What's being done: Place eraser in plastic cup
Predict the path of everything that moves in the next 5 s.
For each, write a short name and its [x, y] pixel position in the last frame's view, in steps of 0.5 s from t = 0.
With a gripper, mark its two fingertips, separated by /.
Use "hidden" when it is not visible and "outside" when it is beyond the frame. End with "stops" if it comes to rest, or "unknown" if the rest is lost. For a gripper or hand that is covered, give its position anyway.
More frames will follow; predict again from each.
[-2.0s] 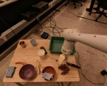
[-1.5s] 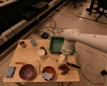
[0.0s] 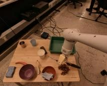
robot's right gripper: [59, 64]/[66, 56] [58, 59]/[64, 50] [58, 53]/[63, 43] [54, 47]/[59, 39] [48, 43]/[55, 36] [43, 42]/[51, 36] [44, 42]/[51, 36] [40, 41]/[47, 36] [38, 44]/[46, 39] [38, 46]/[46, 41] [38, 49]/[46, 44]

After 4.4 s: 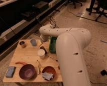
robot's right gripper: [38, 46]/[46, 41] [38, 48]/[46, 43] [38, 49]/[45, 44] [37, 50]/[44, 45] [38, 48]/[41, 47] [37, 49]/[37, 48] [37, 50]/[40, 46] [37, 52]/[41, 45] [37, 53]/[40, 45] [38, 54]/[40, 46] [39, 54]/[41, 48]

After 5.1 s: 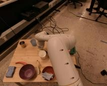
black eraser: [43, 51] [42, 50] [41, 46] [40, 42] [40, 40] [39, 38] [37, 38] [36, 38] [34, 38] [33, 37] [32, 37]
robot's right gripper: [39, 54]/[41, 49] [39, 52]/[39, 51] [38, 45]/[38, 44] [38, 40]/[38, 40] [38, 39]/[38, 38] [37, 37]/[37, 36] [36, 36]/[36, 36] [35, 36]/[35, 36] [33, 36]/[33, 36] [31, 36]/[32, 35] [31, 36]/[31, 35]

